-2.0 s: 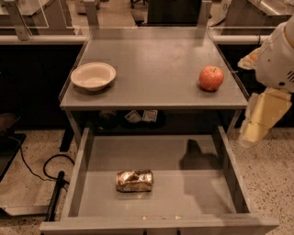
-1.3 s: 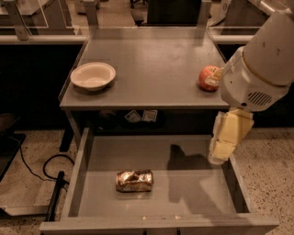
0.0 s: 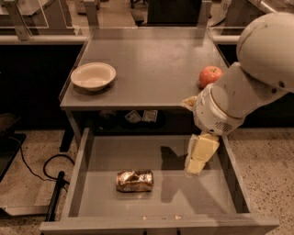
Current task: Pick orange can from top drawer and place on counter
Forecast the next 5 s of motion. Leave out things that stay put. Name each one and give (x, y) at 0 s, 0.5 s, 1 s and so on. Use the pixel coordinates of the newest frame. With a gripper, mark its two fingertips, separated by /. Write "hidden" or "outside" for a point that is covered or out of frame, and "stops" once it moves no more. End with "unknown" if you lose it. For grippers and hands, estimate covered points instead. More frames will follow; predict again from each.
robot gripper: (189, 175)/(181, 104) (181, 181)/(175, 111) (174, 186)/(169, 117) (166, 193)/(163, 125) (157, 201)/(155, 134) (148, 208)/(150, 142) (143, 211)/(148, 148) (141, 210)/(147, 150) (140, 210)/(147, 151) (139, 209)/(146, 153) (138, 204)/(144, 158)

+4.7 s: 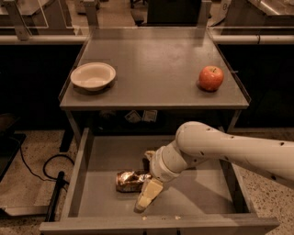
orange can: (135, 181) (134, 182) (134, 183) (133, 183) (134, 182) (139, 177) (145, 169) (151, 159) (158, 148) (163, 126) (166, 117)
robot gripper: (138, 209)/(146, 153) (137, 201)/(143, 160) (137, 193)/(140, 166) (136, 187)/(138, 170) (136, 185)/(137, 170) (140, 180)/(142, 166) (145, 171)/(148, 157) (150, 160)/(154, 147) (156, 149)/(161, 137) (161, 127)/(166, 114) (162, 117)/(168, 104)

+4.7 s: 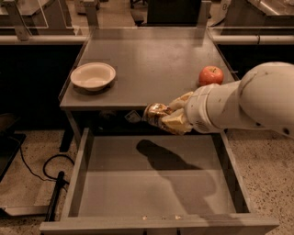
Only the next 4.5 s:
orange can: (164, 119) (167, 115) (165, 100) (161, 78) (155, 75) (153, 82) stops
robot gripper: (162, 120)/(167, 107) (162, 116)/(168, 103) (160, 99)/(165, 88) (156, 77)/(161, 66) (150, 73)/(156, 62) (148, 79)/(154, 69) (146, 82)/(152, 72) (146, 82)/(152, 72) (147, 82)/(153, 72) (141, 97)/(166, 58)

